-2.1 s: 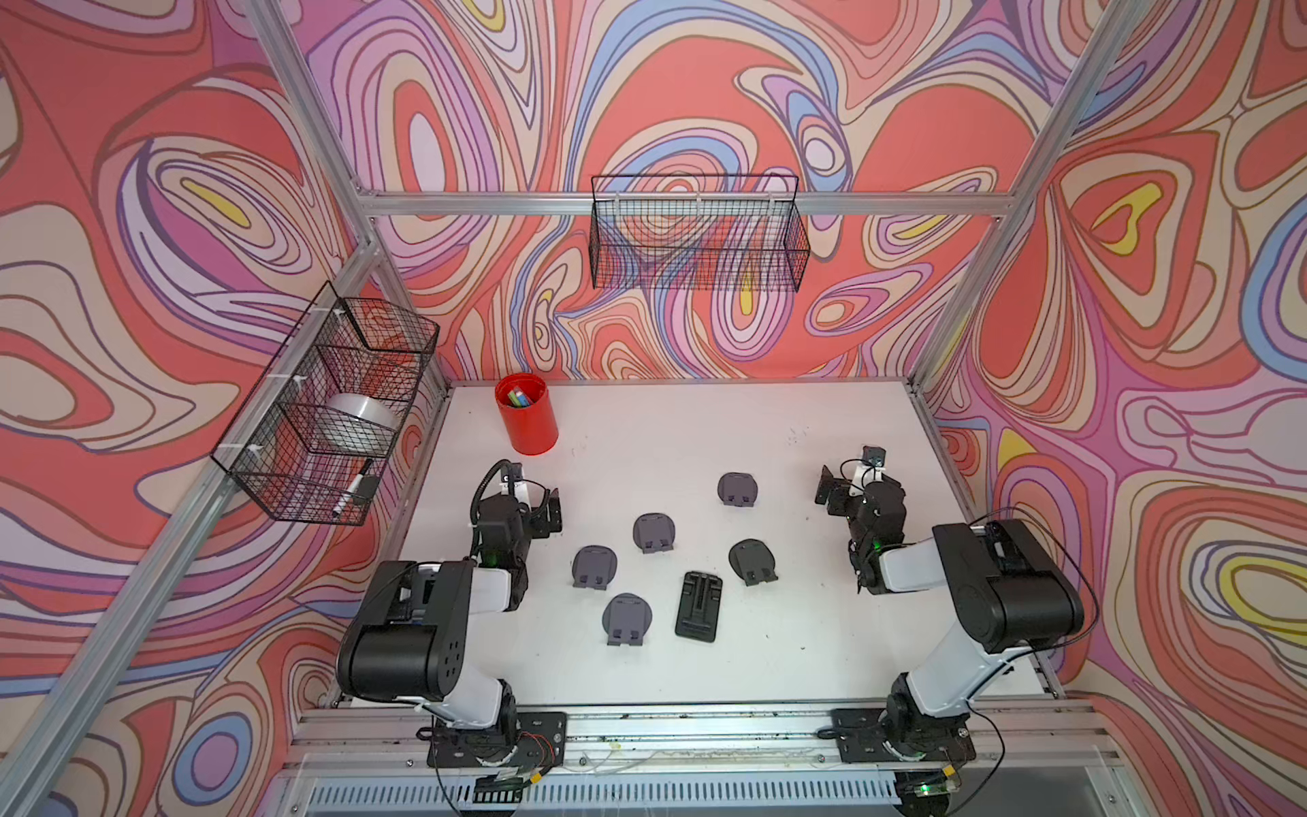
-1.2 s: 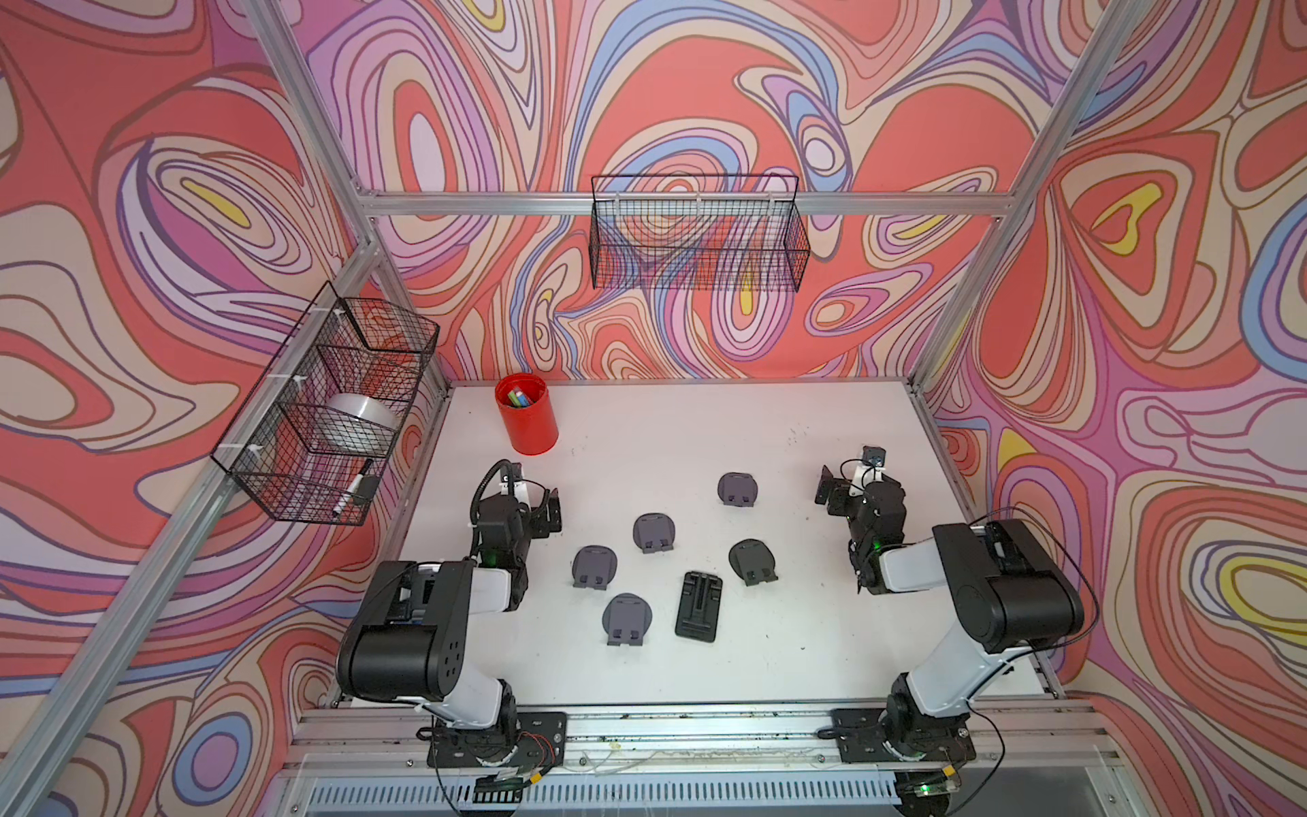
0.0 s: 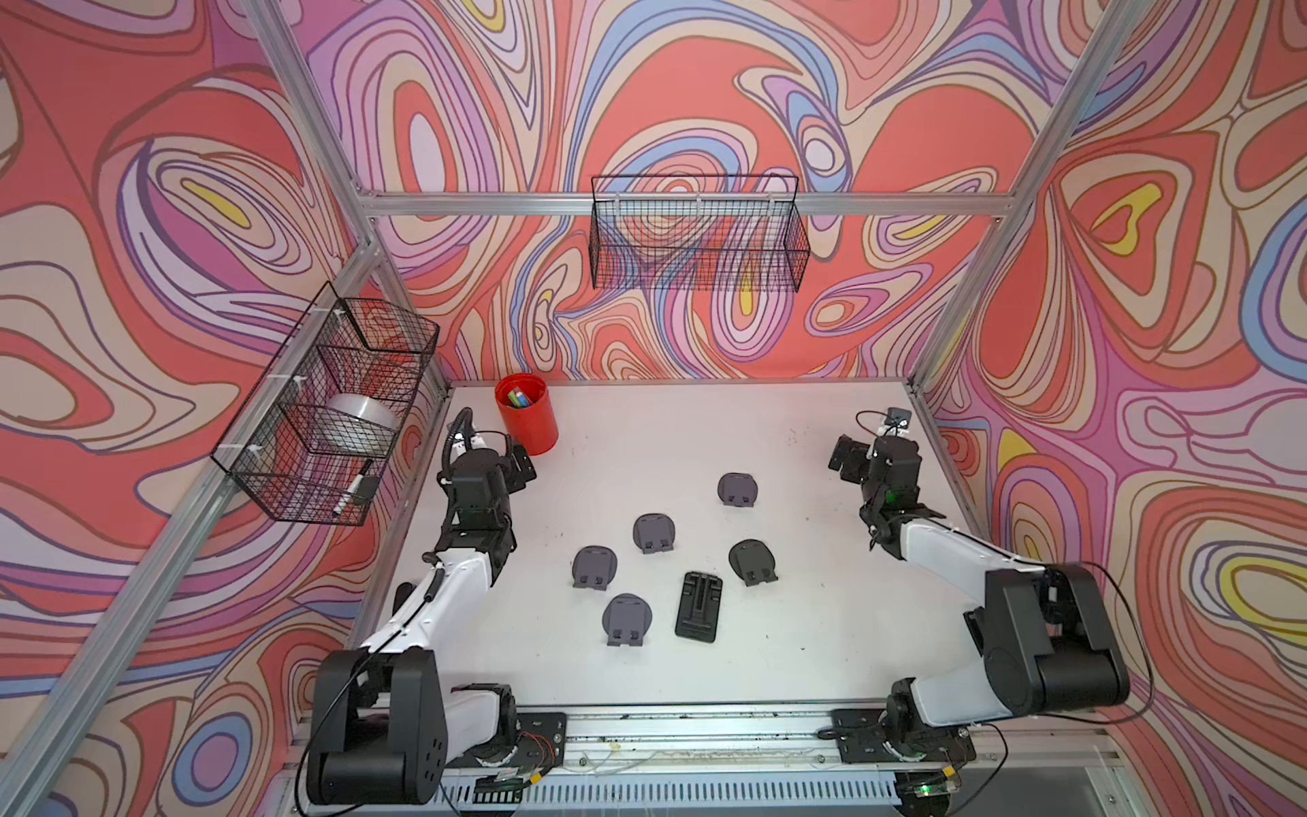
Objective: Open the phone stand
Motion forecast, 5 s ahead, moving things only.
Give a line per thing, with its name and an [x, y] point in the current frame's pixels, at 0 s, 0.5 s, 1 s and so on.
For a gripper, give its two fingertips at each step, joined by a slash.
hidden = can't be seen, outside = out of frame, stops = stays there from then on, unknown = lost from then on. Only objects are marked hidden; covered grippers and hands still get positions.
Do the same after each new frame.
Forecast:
dark grey folding phone stand: [752, 560] [752, 560] [752, 560] [752, 560] [752, 560] [753, 561] [756, 550] [758, 519] [759, 507] stops
robot's left gripper: [463, 461]/[515, 443] [485, 480]/[534, 459] [503, 488]/[553, 469] [502, 493]/[553, 473] [503, 493]/[553, 473] [505, 493]/[555, 474] [557, 495]/[604, 480] [654, 509]/[687, 499] [714, 525]/[734, 519] [731, 514]/[741, 510] [738, 516]/[747, 512]
robot's right gripper: [843, 440]/[893, 452] [781, 467]/[834, 471] [754, 543]/[797, 538] [738, 560]/[780, 552] [737, 564]/[774, 557] [741, 565]/[770, 559] [742, 561]/[771, 555] [747, 514]/[777, 512] [745, 503]/[774, 502] stops

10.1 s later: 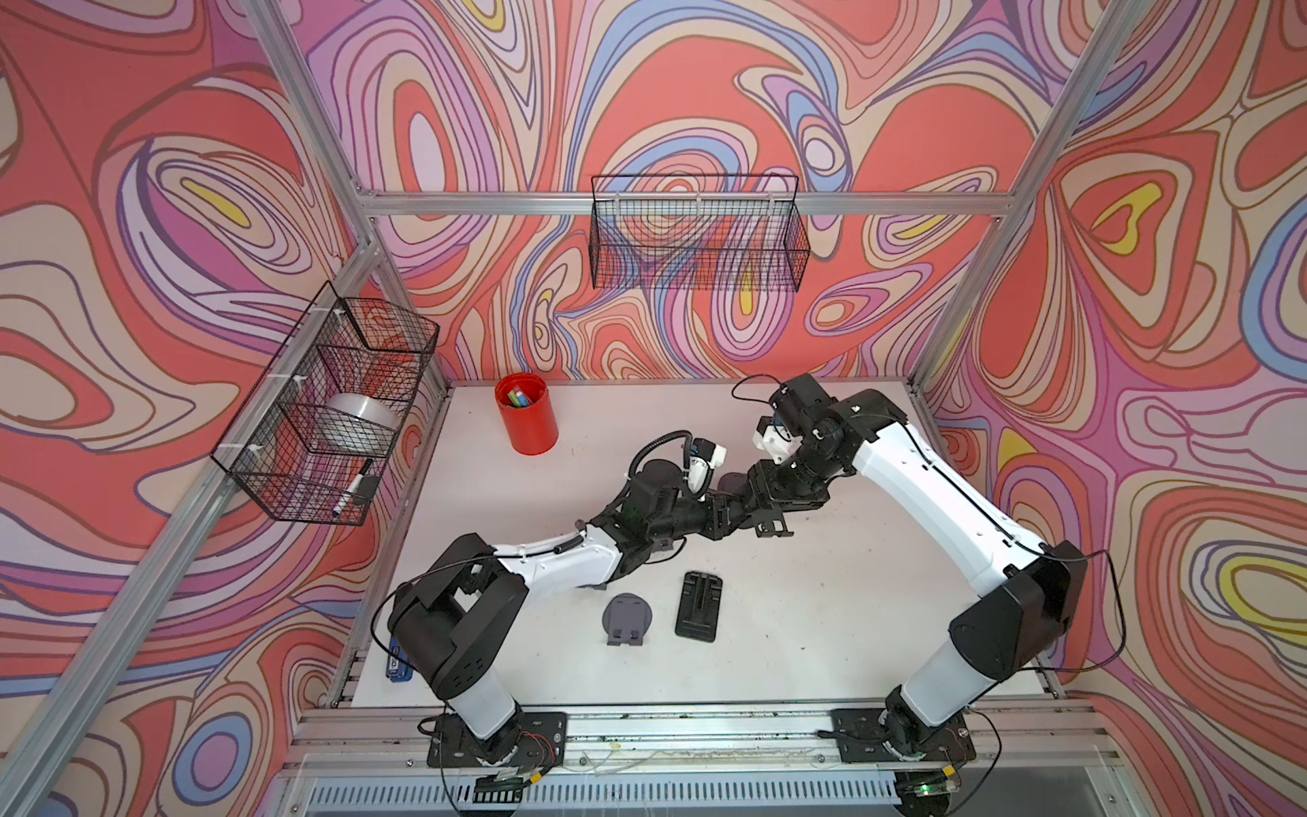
dark grey folding phone stand: [766, 509] [765, 509] [767, 501] [769, 490] [747, 489] [738, 487] [740, 482] stops
robot's left gripper: [749, 505]/[758, 508] [754, 509]/[755, 509] [756, 507]/[757, 507] [764, 488]/[764, 488] [730, 478]/[731, 479] [738, 482]/[738, 483] [740, 471]/[741, 472] stops
robot's right gripper: [745, 510]/[775, 510] [746, 509]/[776, 509] [746, 508]/[775, 509] [737, 493]/[785, 496] [778, 465]/[796, 468] [759, 451]/[769, 455] [754, 453]/[762, 457] [757, 459]/[767, 463] [757, 462]/[767, 465] [752, 457]/[759, 460] [752, 456]/[756, 458]

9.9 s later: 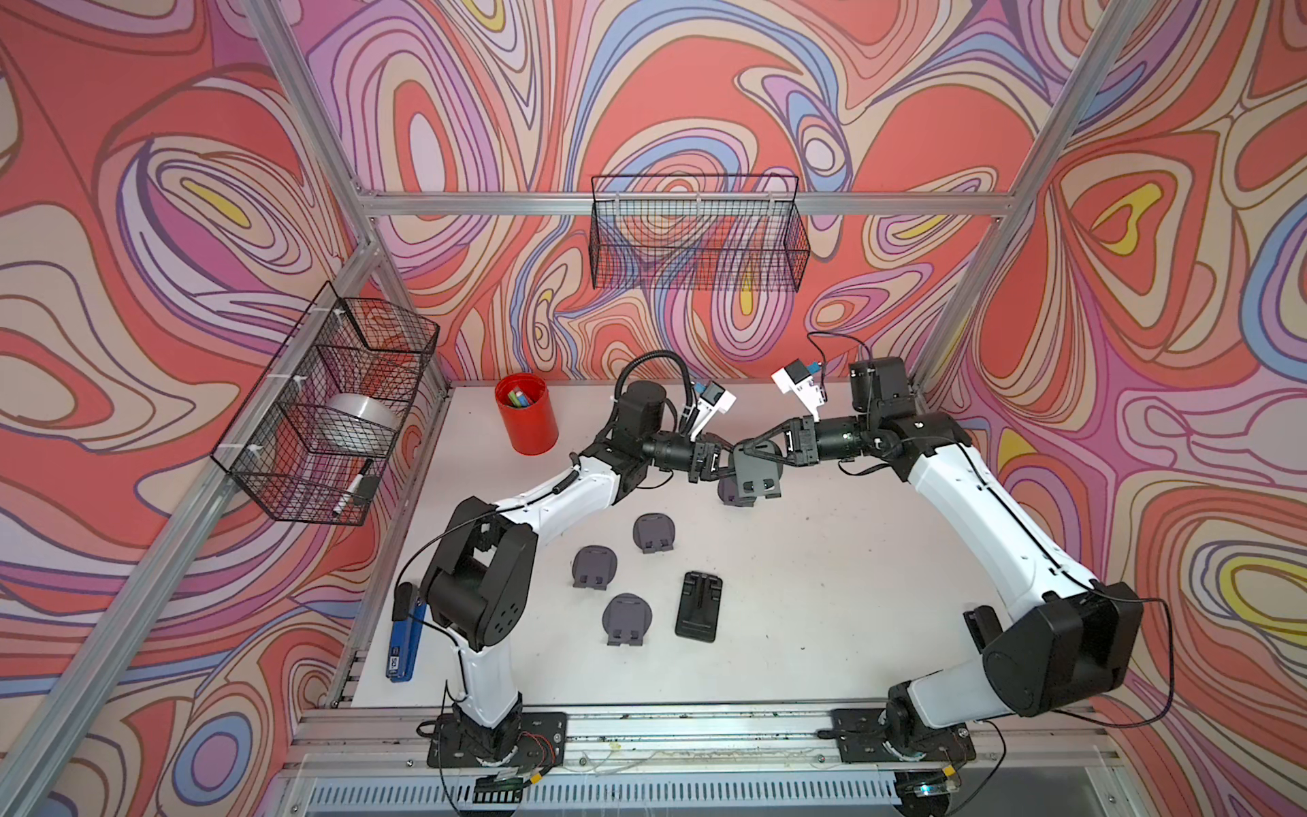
dark grey folding phone stand: [756, 470] [757, 474] [755, 476] [751, 477] [736, 463] [710, 448] stops
robot's left gripper: [755, 466]/[755, 466] [755, 471]/[755, 471] [755, 473]/[756, 474] [755, 474]/[755, 474] [731, 461]/[731, 461] [702, 442]/[703, 442] stops

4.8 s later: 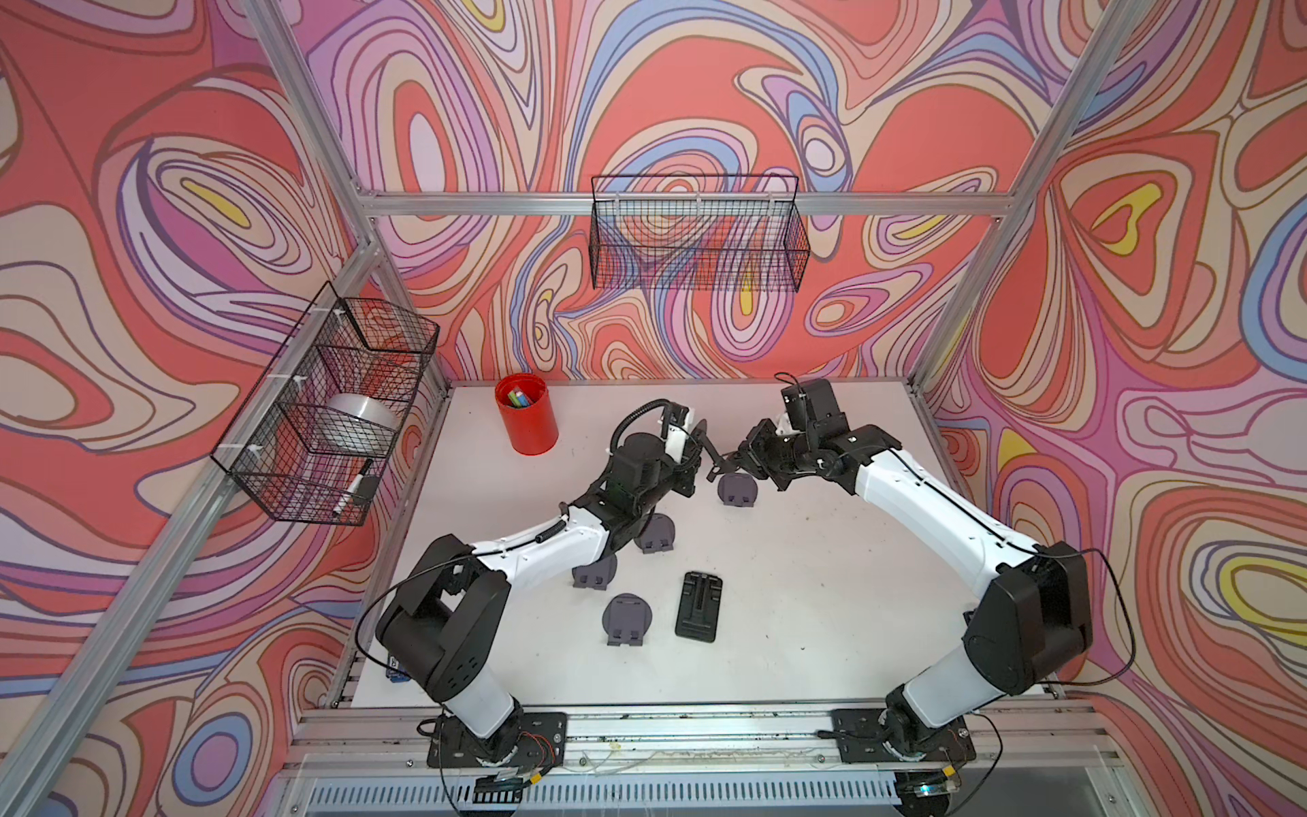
dark grey folding phone stand: [711, 451] [709, 449] [708, 449] [707, 449] [714, 449] [722, 448] [761, 461] [834, 495] [871, 501] [876, 493] [879, 493]
robot's left gripper: [697, 442]/[698, 442] [694, 443]/[695, 443] [695, 443]/[696, 443] [695, 442]/[696, 443] [704, 446]/[705, 447] [715, 460]/[726, 464] [708, 467]/[724, 474] [687, 478]/[704, 486] [671, 488]/[688, 496] [660, 490]/[678, 497] [656, 491]/[674, 498]
robot's right gripper: [732, 457]/[733, 458] [731, 456]/[731, 457] [732, 456]/[732, 457] [732, 455]/[733, 455] [737, 459]/[738, 460] [748, 457]/[749, 457] [789, 456]/[789, 456] [877, 497]/[878, 498] [902, 502]/[902, 502] [900, 490]/[901, 490] [897, 487]/[897, 488]

